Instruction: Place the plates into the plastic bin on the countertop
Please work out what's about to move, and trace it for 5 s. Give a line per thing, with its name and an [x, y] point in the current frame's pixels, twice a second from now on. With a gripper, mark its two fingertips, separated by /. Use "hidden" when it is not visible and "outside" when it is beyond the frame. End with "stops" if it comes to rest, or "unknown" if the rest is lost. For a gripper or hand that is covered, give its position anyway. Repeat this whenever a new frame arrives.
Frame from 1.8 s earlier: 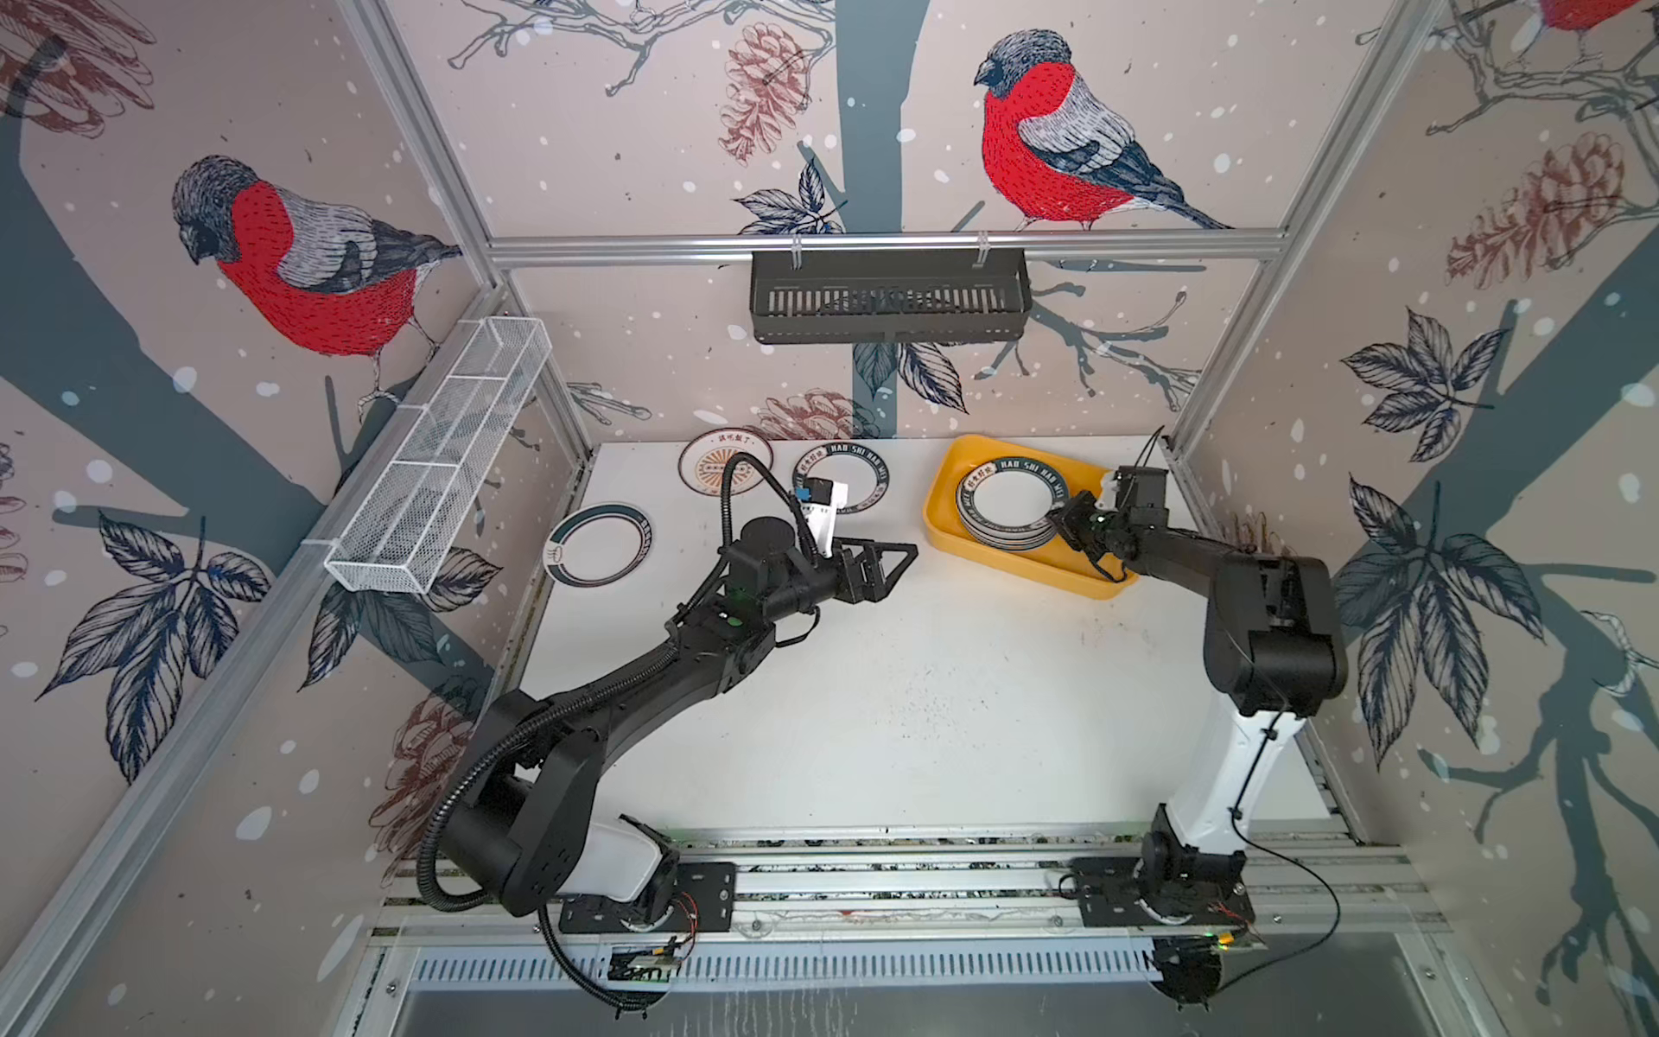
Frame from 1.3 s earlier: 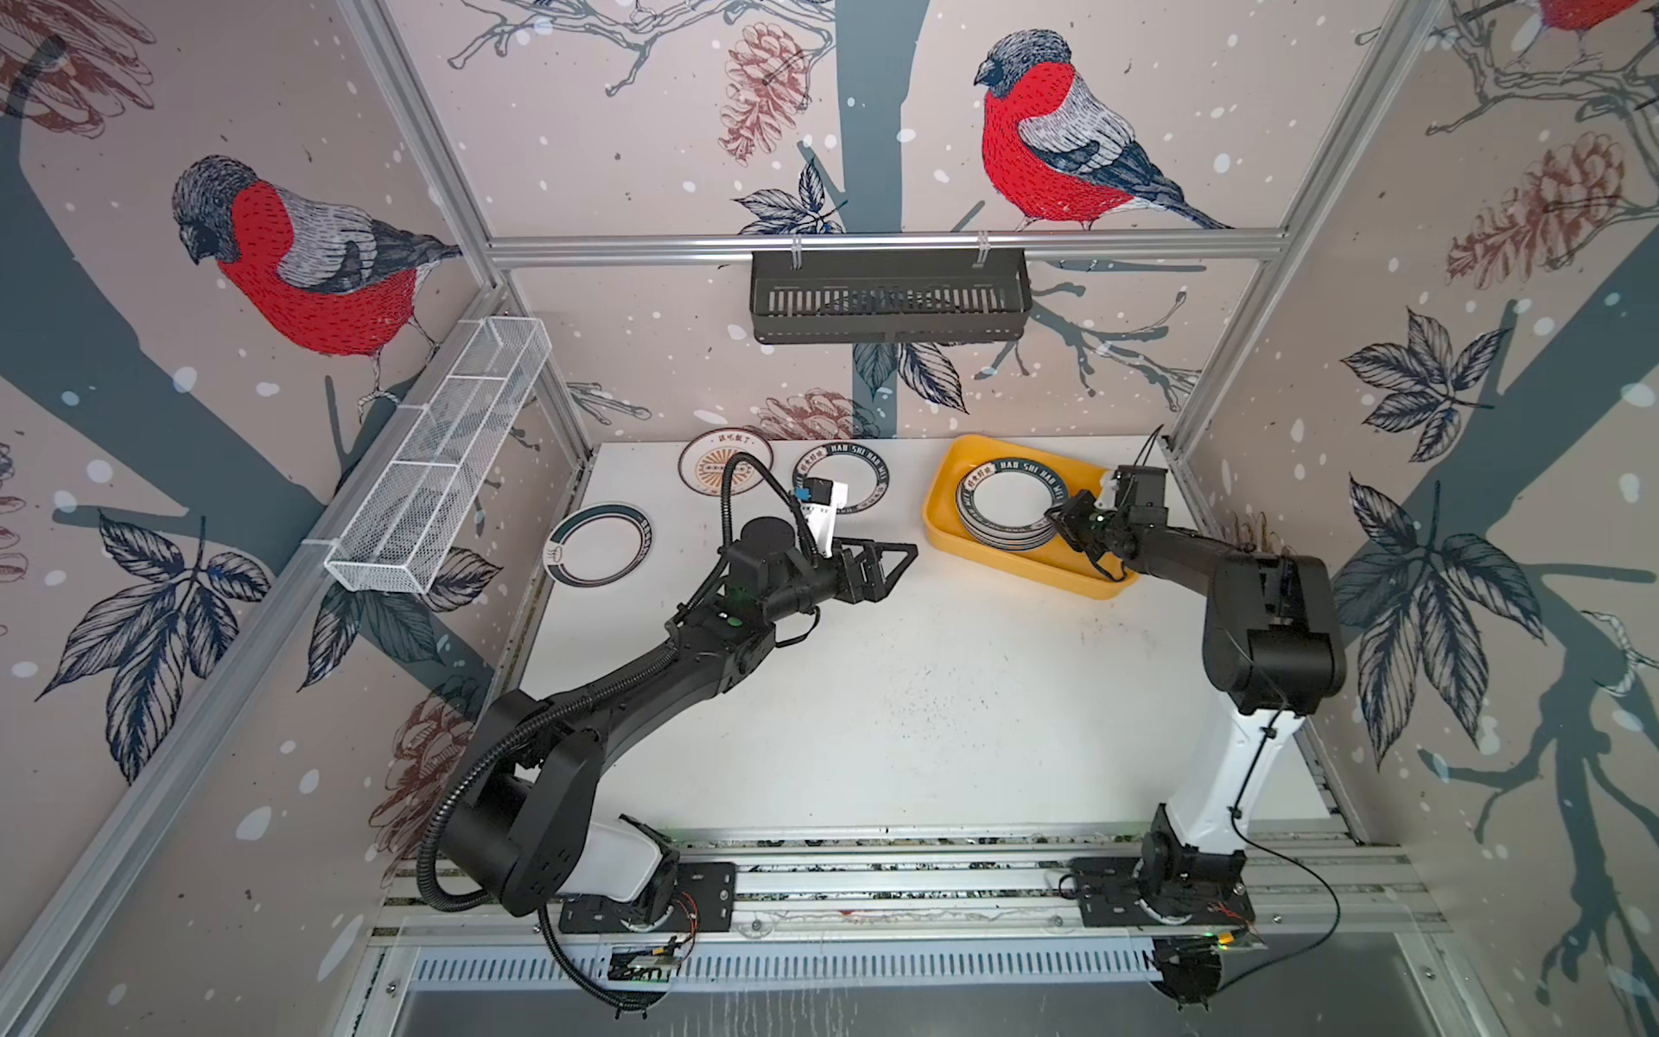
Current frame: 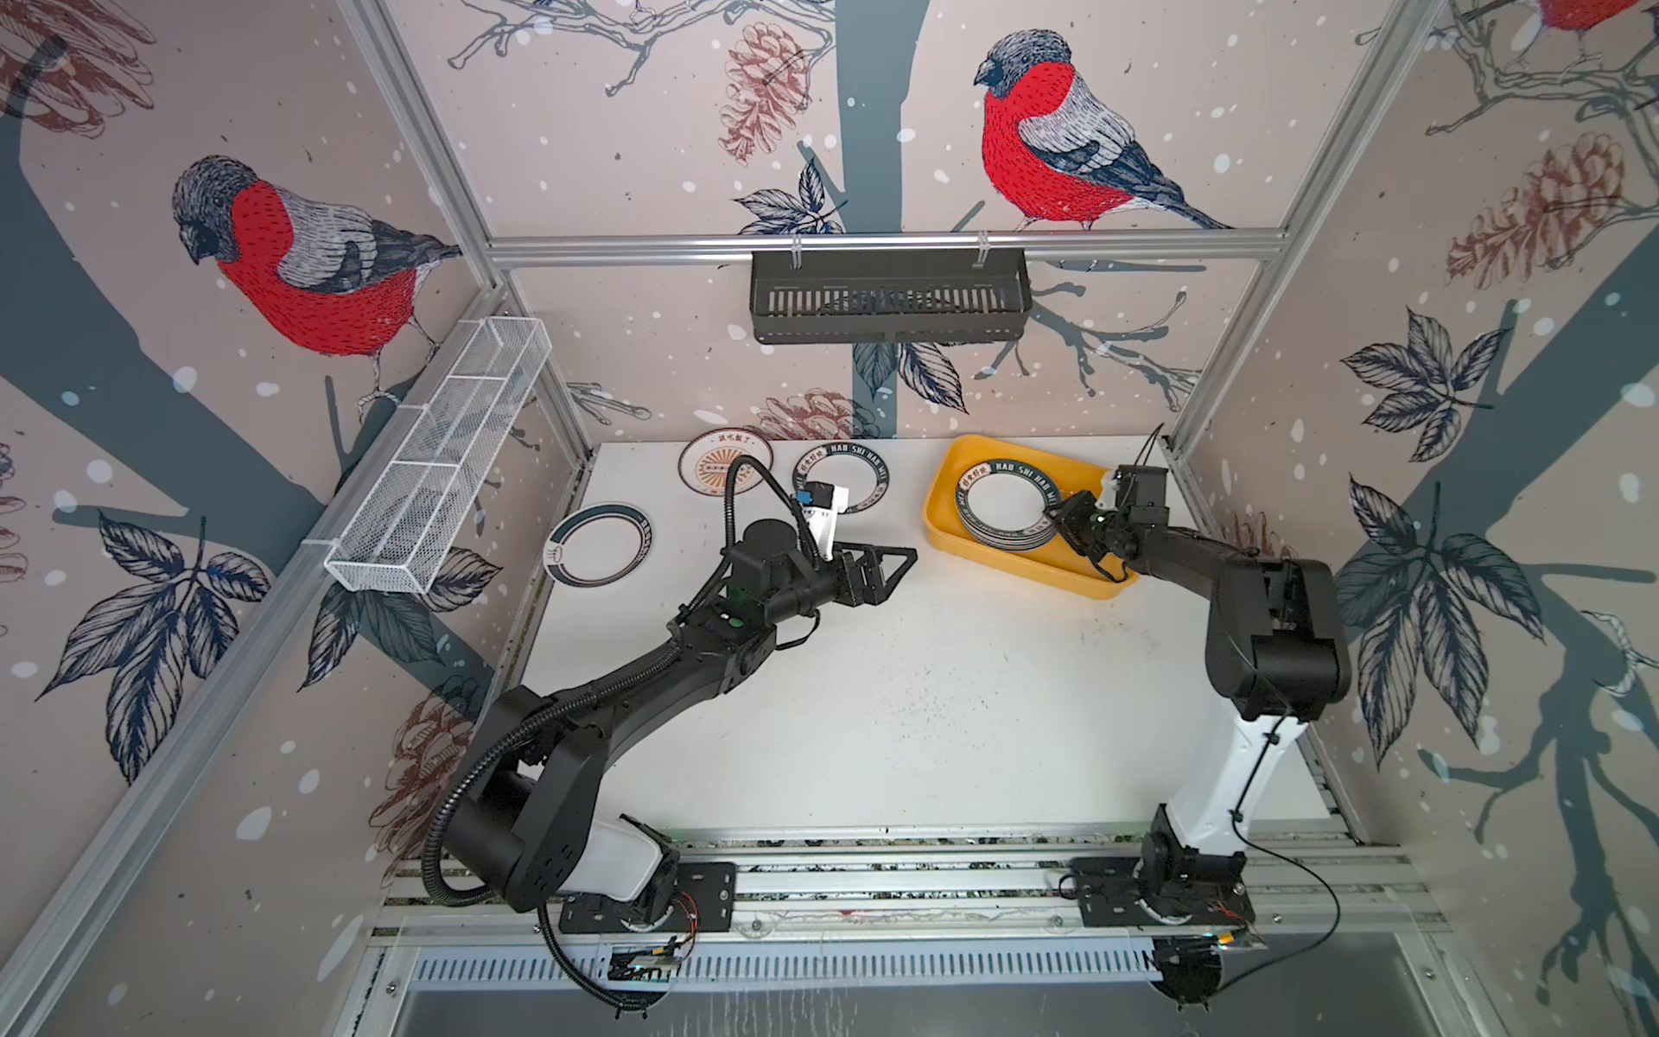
robot's left gripper: [875, 549]/[915, 555] [863, 553]/[904, 557] [770, 584]/[813, 565] [684, 626]/[723, 589] [629, 654]/[656, 604] [607, 649]/[626, 597] [610, 615]/[622, 567] [610, 600]/[614, 564] [611, 598]/[612, 581] [612, 595]/[612, 593] [618, 605]/[618, 604]
robot's right gripper: [1049, 507]/[1059, 520] [1050, 503]/[1067, 524] [1054, 497]/[1082, 528] [1056, 492]/[1088, 523] [998, 508]/[1028, 522] [930, 537]/[952, 543] [920, 528]/[941, 530] [919, 521]/[943, 524] [920, 521]/[945, 525] [915, 524]/[940, 526] [897, 530]/[924, 528]

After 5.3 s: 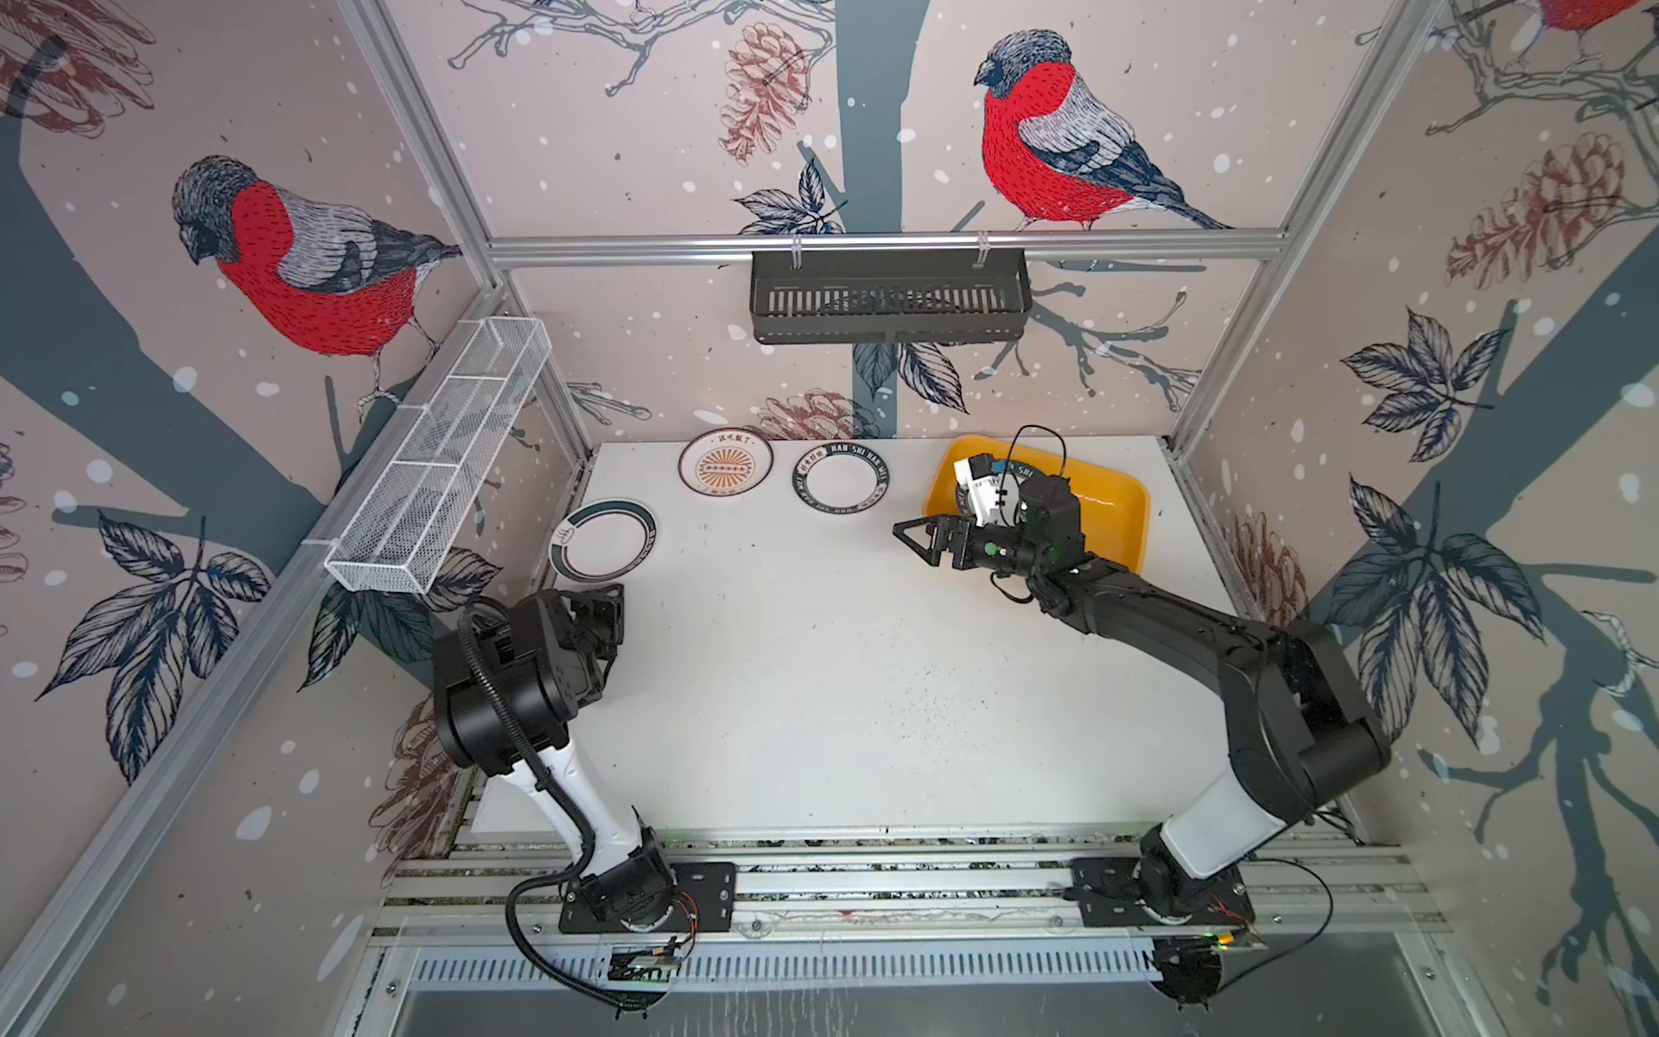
white plate with green and red rim: [601, 542] [601, 542] [603, 541] [605, 540] [610, 539] [656, 534] [763, 508] [859, 496] [914, 505] [931, 507] [933, 508]
robot's left gripper: [620, 608]/[621, 588] [613, 595]/[614, 561] [610, 585]/[610, 561] [609, 581]/[609, 580] [612, 587]/[611, 584] [653, 579]/[653, 576] [743, 537]/[744, 535] [838, 532]/[839, 530] [885, 540]/[886, 539] [898, 541]/[899, 540] [900, 544]/[901, 542]
robot's right gripper: [898, 530]/[924, 528] [897, 530]/[925, 530] [900, 527]/[930, 528] [902, 525]/[932, 527] [903, 526]/[933, 528] [913, 523]/[944, 523] [949, 516]/[982, 516] [966, 519]/[1000, 519] [974, 519]/[1010, 525] [980, 519]/[1002, 525] [987, 520]/[994, 522]

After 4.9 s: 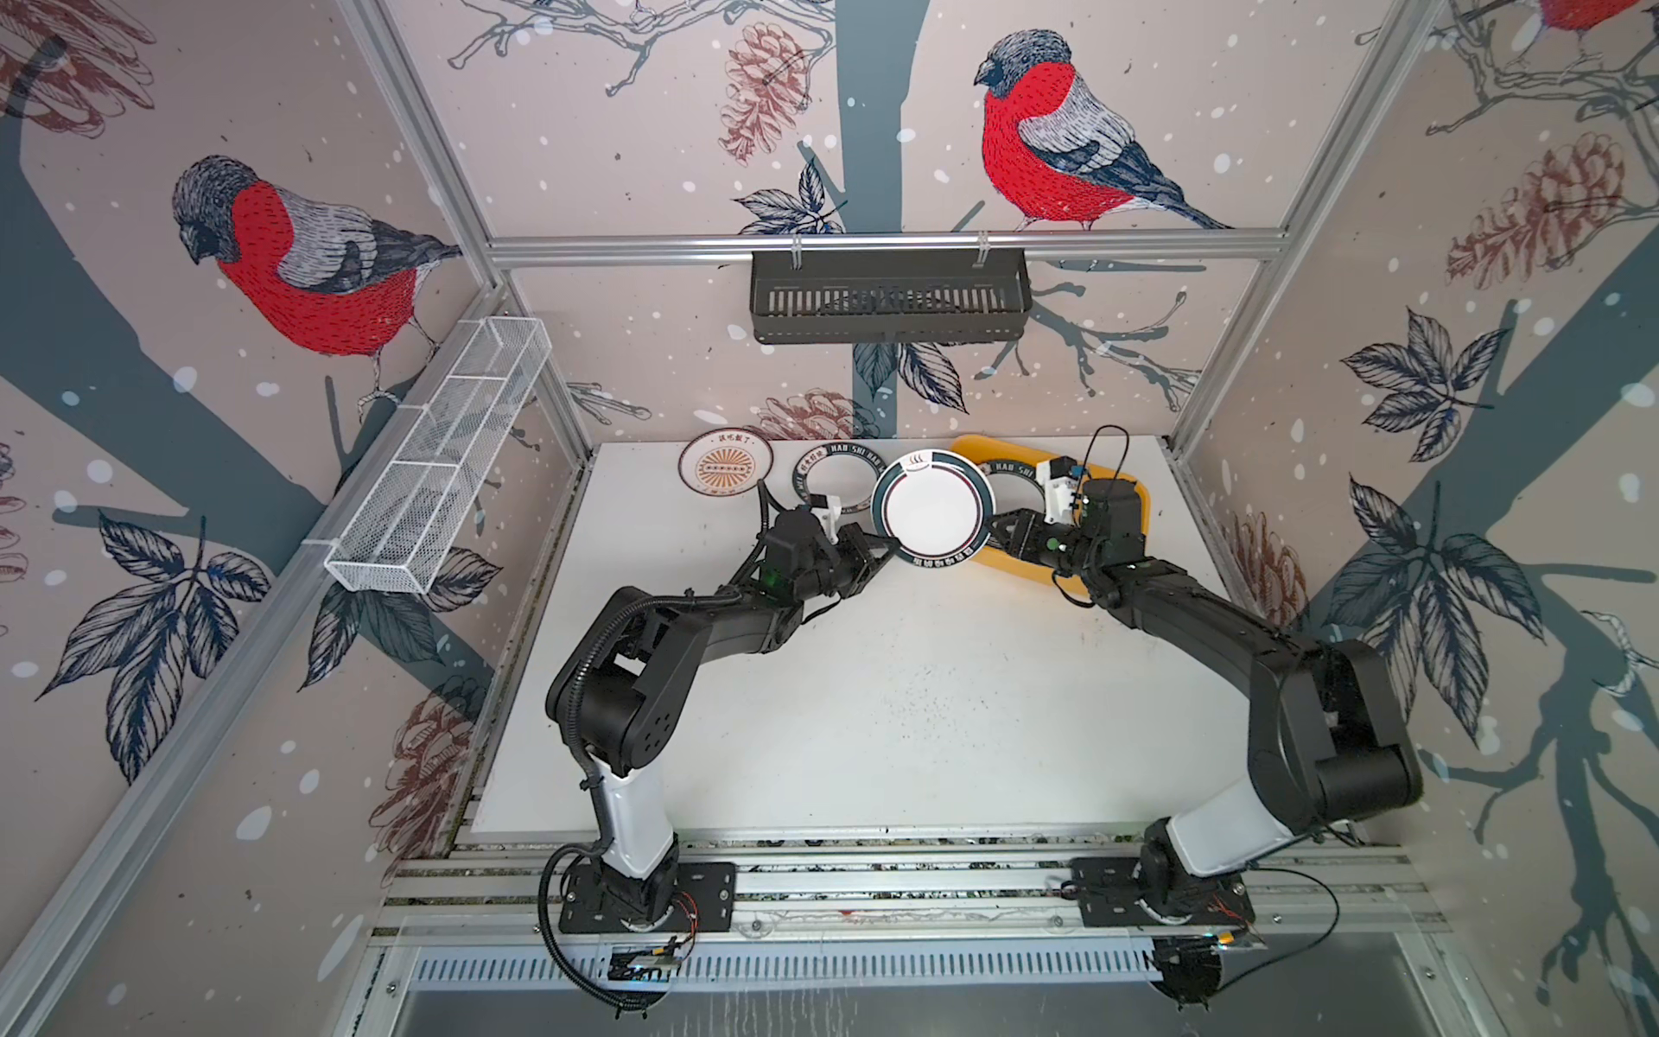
white plate with green and red rim: [933, 508] [933, 508] [955, 506] [995, 499] stops
robot's left gripper: [899, 544]/[900, 542] [901, 546]/[902, 544] [894, 545]/[910, 526] [879, 547]/[901, 535] [872, 548]/[910, 549] [854, 554]/[897, 555] [851, 558]/[895, 558] [852, 558]/[896, 559] [853, 563]/[896, 563] [852, 566]/[894, 566] [825, 565]/[870, 561]
robot's right gripper: [987, 520]/[996, 523] [988, 518]/[989, 519] [996, 517]/[997, 518] [1054, 511]/[1055, 512] [1070, 506]/[1071, 507] [1066, 504]/[1067, 505] [1057, 505]/[1057, 506] [1056, 505]/[1057, 506] [1055, 503]/[1060, 511] [1059, 494]/[1070, 510] [1058, 487]/[1085, 517]

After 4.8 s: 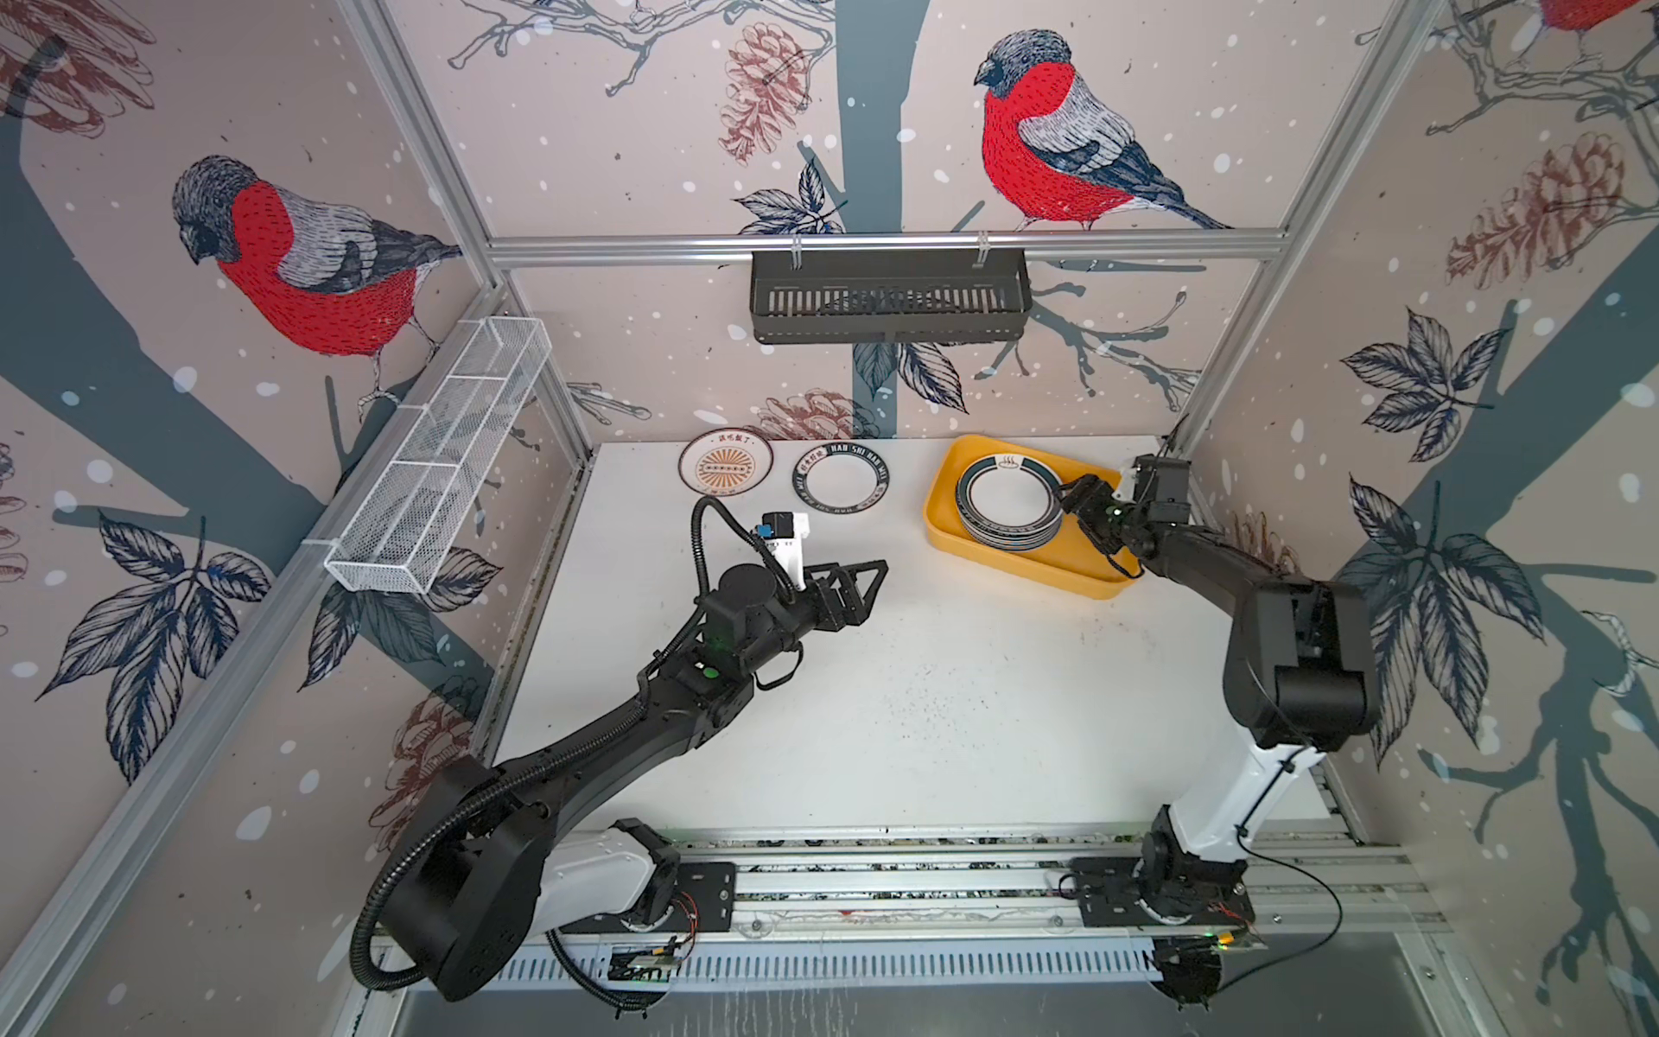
robot's left gripper: [840, 566]/[884, 565] [785, 573]/[828, 557] [730, 566]/[769, 538] [700, 570]/[733, 533] [694, 564]/[722, 524] [690, 539]/[713, 500] [687, 513]/[709, 475] [688, 497]/[704, 470] [690, 490]/[696, 481] [692, 488]/[693, 486] [693, 497]/[694, 495]
robot's right gripper: [1059, 489]/[1081, 515] [1049, 480]/[1083, 509] [1013, 474]/[1053, 487] [963, 502]/[1005, 501] [927, 529]/[966, 522] [926, 520]/[967, 513] [926, 514]/[968, 509] [929, 509]/[971, 509] [939, 494]/[981, 501] stops

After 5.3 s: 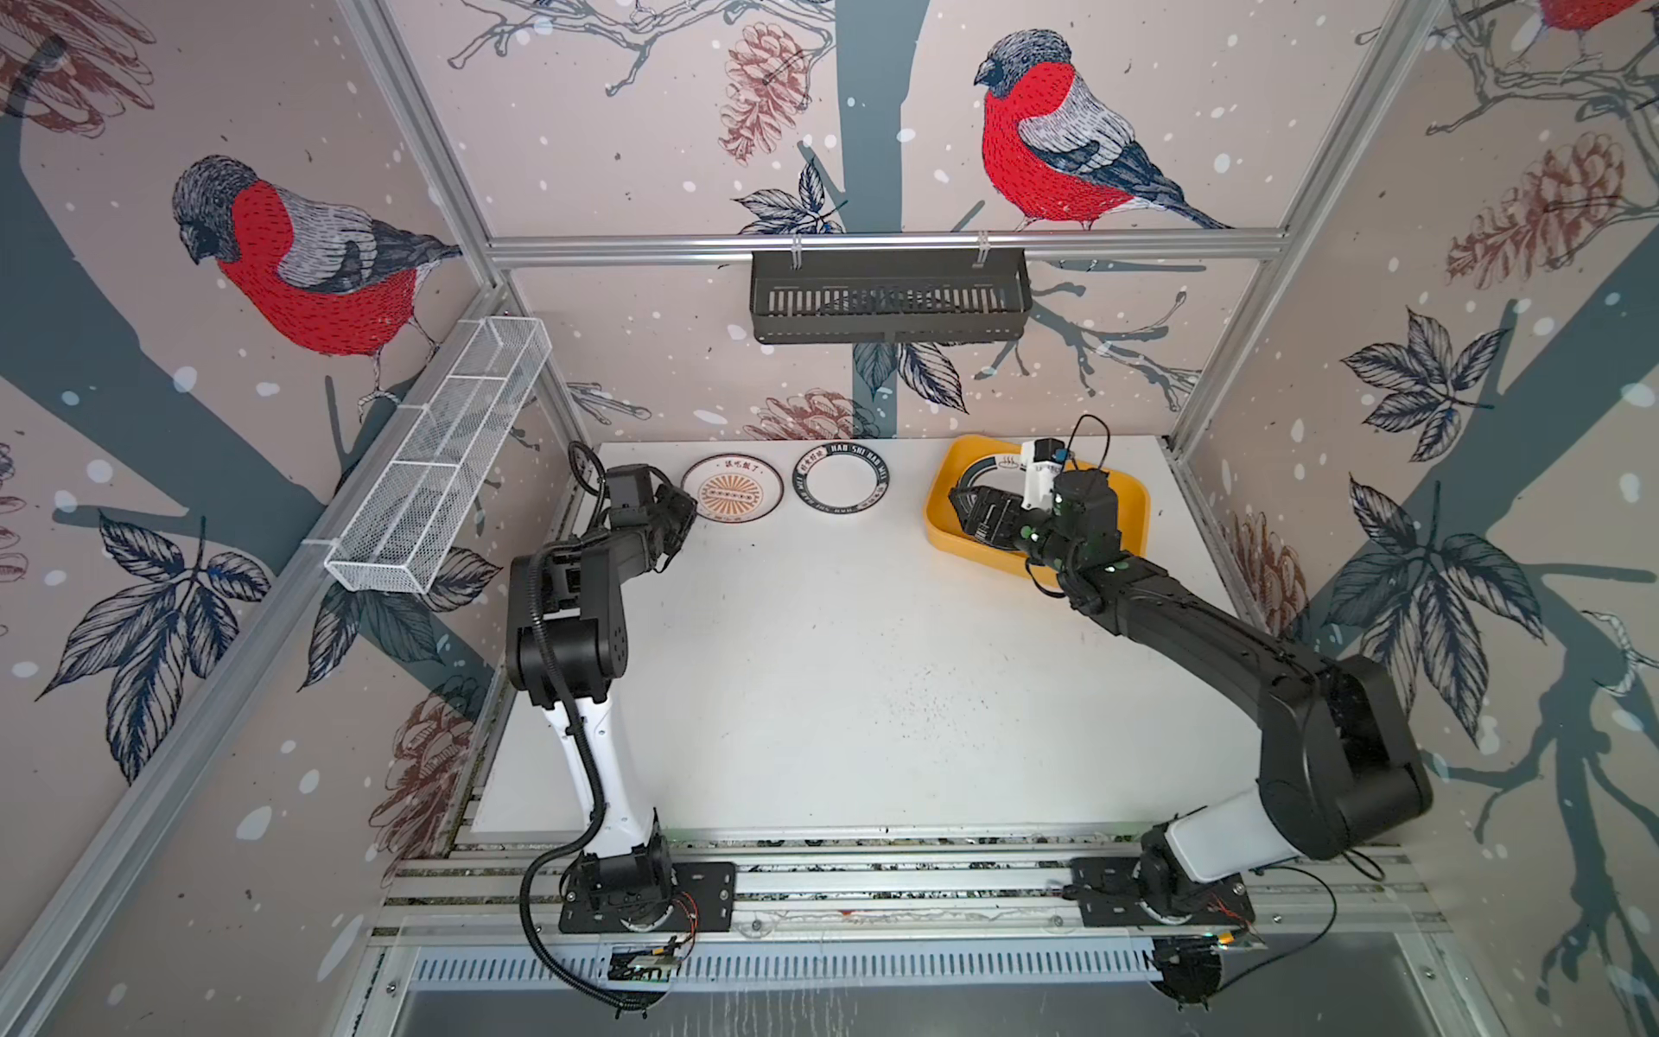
white plate with orange sunburst: [731, 487] [751, 482] [763, 484] [779, 506] [840, 516] [876, 517] [888, 508] [893, 504] [896, 507] [921, 513] [959, 510]
robot's left gripper: [694, 505]/[695, 503] [703, 498]/[705, 496] [708, 503]/[709, 501] [719, 521]/[721, 519] [785, 523]/[787, 521] [822, 514]/[824, 513] [834, 499]/[835, 498] [833, 498]/[835, 497] [841, 503]/[844, 502] [841, 503]/[868, 495] [847, 510]/[881, 502]
robot's right gripper: [952, 493]/[994, 503] [962, 495]/[1005, 503] [973, 492]/[1016, 499] [966, 496]/[1002, 499] [947, 501]/[976, 499] [935, 508]/[957, 508] [939, 510]/[952, 511] [946, 510]/[953, 511] [952, 508]/[954, 509] [978, 509]/[979, 510] [1014, 507]/[1015, 507]

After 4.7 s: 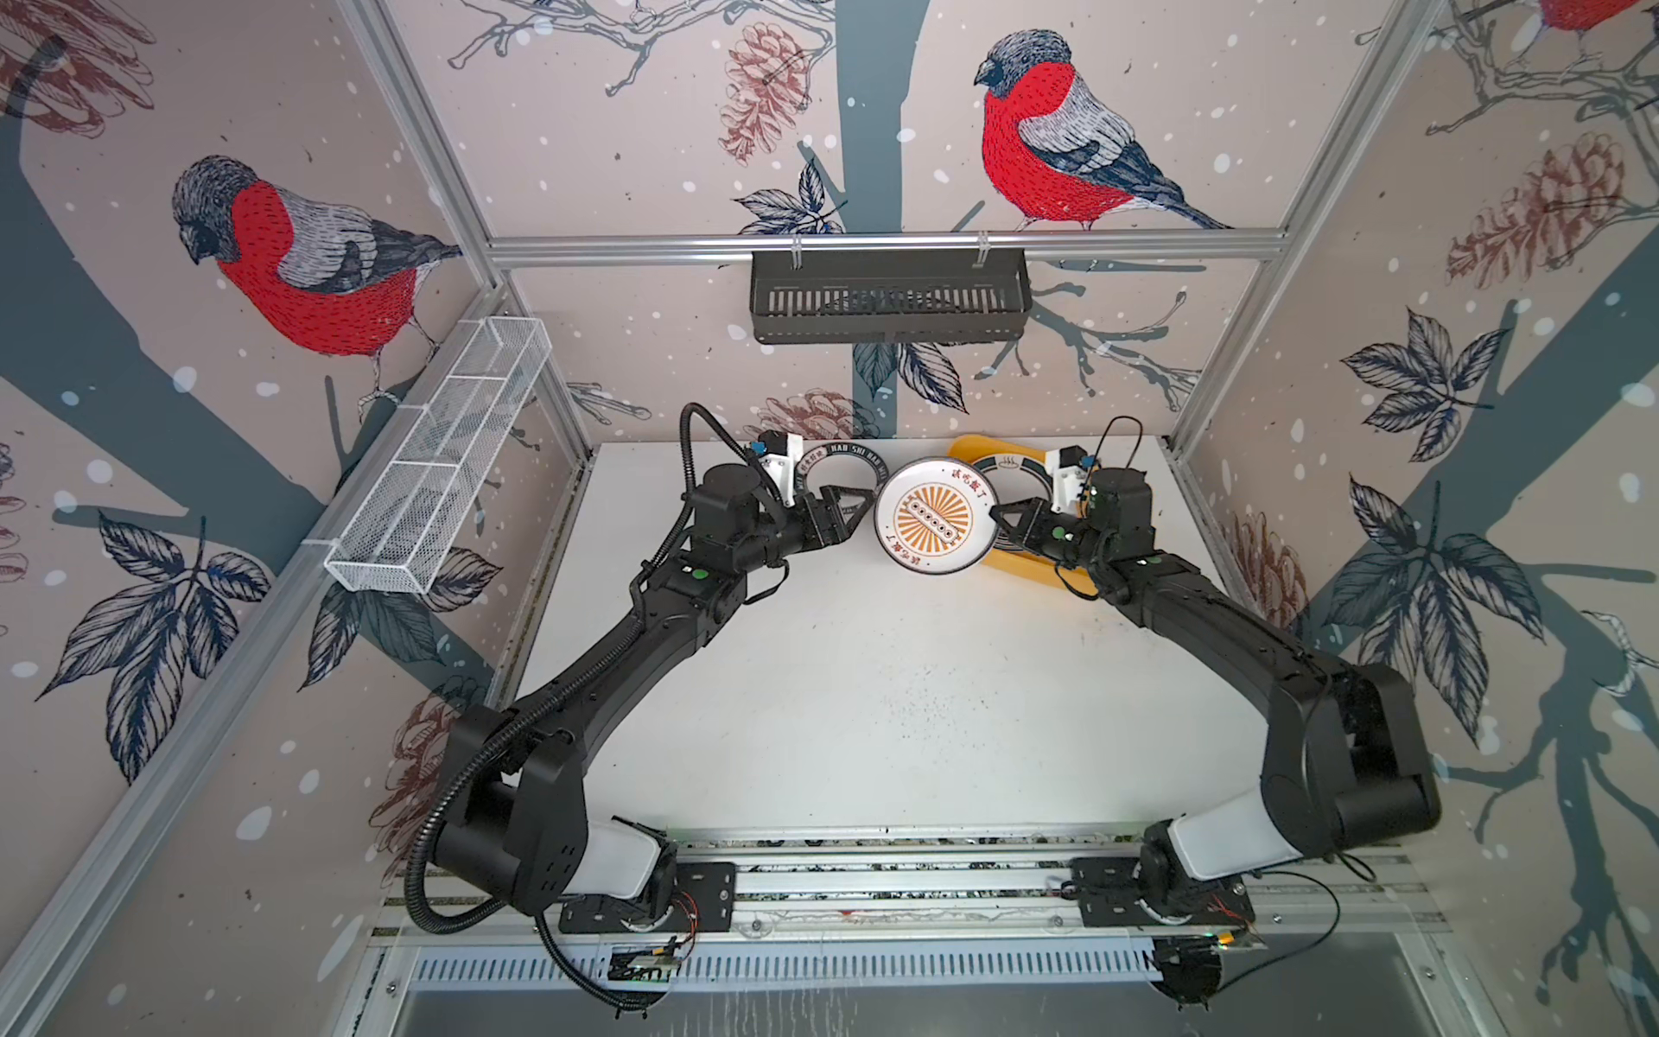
white plate with orange sunburst: [936, 516] [975, 506] [1012, 495] [1031, 492] [1025, 489] [1018, 488] [1013, 490] stops
robot's left gripper: [841, 504]/[872, 496] [864, 514]/[900, 508] [890, 526]/[929, 526] [895, 530]/[933, 532] [891, 531]/[930, 534] [885, 530]/[926, 533] [886, 531]/[927, 532] [887, 530]/[927, 532] [885, 530]/[927, 531] [881, 535]/[922, 536] [863, 541]/[905, 542]
robot's right gripper: [993, 510]/[994, 510] [1031, 503]/[1032, 504] [1072, 497]/[1073, 498] [1085, 500]/[1086, 501] [1081, 495]/[1082, 496] [1070, 493]/[1070, 494] [1064, 495]/[1065, 496] [1062, 497]/[1064, 499] [1058, 496]/[1064, 503] [1055, 485]/[1070, 501] [1051, 475]/[1087, 506]

